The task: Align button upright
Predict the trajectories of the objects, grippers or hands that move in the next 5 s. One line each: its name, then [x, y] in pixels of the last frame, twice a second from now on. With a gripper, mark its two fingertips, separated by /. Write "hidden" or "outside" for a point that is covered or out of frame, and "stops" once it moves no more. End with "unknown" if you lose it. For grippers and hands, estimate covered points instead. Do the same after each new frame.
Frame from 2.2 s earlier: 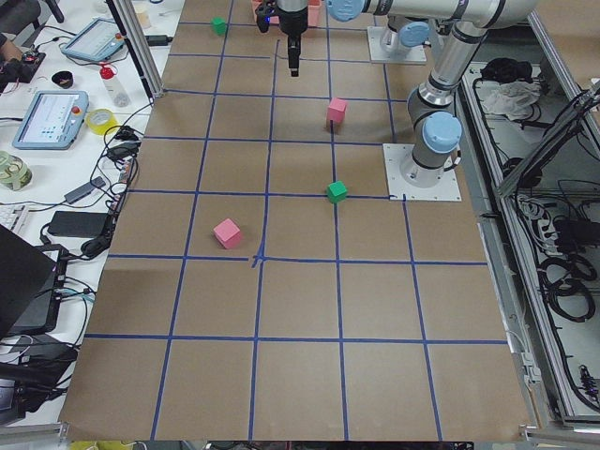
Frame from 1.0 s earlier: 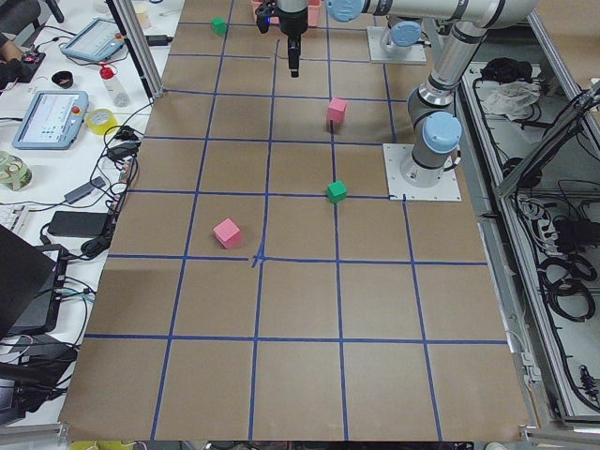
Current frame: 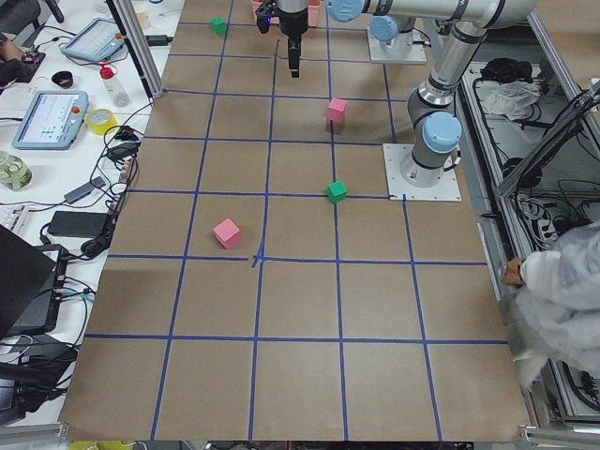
robot's right gripper: outside [292, 4]/outside [292, 8]/outside [291, 8]/outside [286, 9]/outside [286, 13]/[285, 4] [285, 14]/[284, 5] [286, 14]/[284, 6] [288, 15]/[286, 6] stops

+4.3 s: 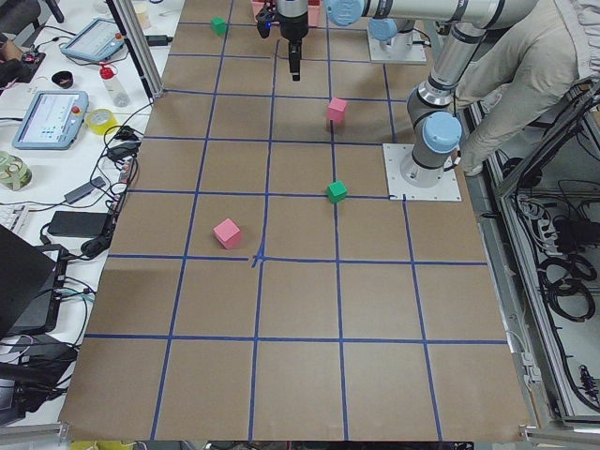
yellow push button with black body: hidden hidden hidden hidden hidden hidden [268, 60] [270, 74] [273, 88] [275, 96] [277, 97]
robot's right gripper: [290, 16]/[288, 7] [290, 15]/[288, 9] [289, 13]/[288, 9] [283, 0]/outside outside [265, 9]/[266, 5] [266, 59]/[267, 54] [273, 91]/[274, 86] [273, 99]/[274, 94] stops

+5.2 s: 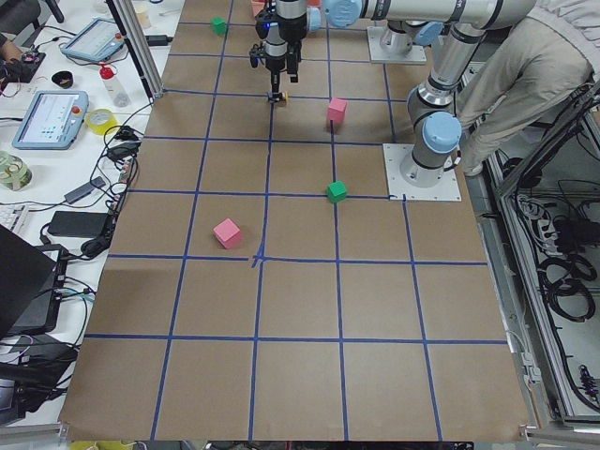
robot's left gripper: [295, 83]/[297, 65] [293, 87]/[295, 69] [285, 100]/[288, 82] [280, 91]/[285, 73] [286, 90]/[288, 72] [291, 90]/[289, 72] [286, 92]/[285, 75] [287, 102]/[286, 87] [285, 106]/[284, 92] [283, 105]/[283, 95] [284, 101]/[284, 94]
robot's right gripper: [278, 100]/[278, 95] [275, 90]/[276, 78] [278, 39]/[280, 29] outside outside stops

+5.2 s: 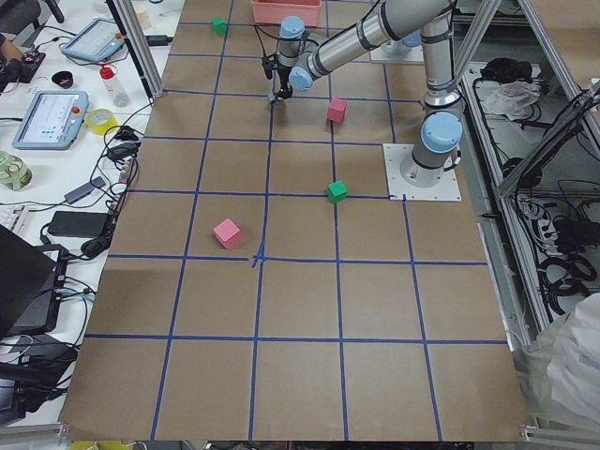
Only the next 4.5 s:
yellow push button with black body: [277, 97] hidden hidden hidden hidden hidden hidden hidden hidden [292, 85]
robot's left gripper: [284, 100]/[282, 93] [286, 83]/[279, 77] [290, 70]/[281, 67] [294, 76]/[285, 73] [295, 79]/[286, 77] [298, 81]/[281, 77] [287, 84]/[267, 77] [270, 95]/[254, 79] [269, 99]/[261, 81] [277, 88]/[271, 71]

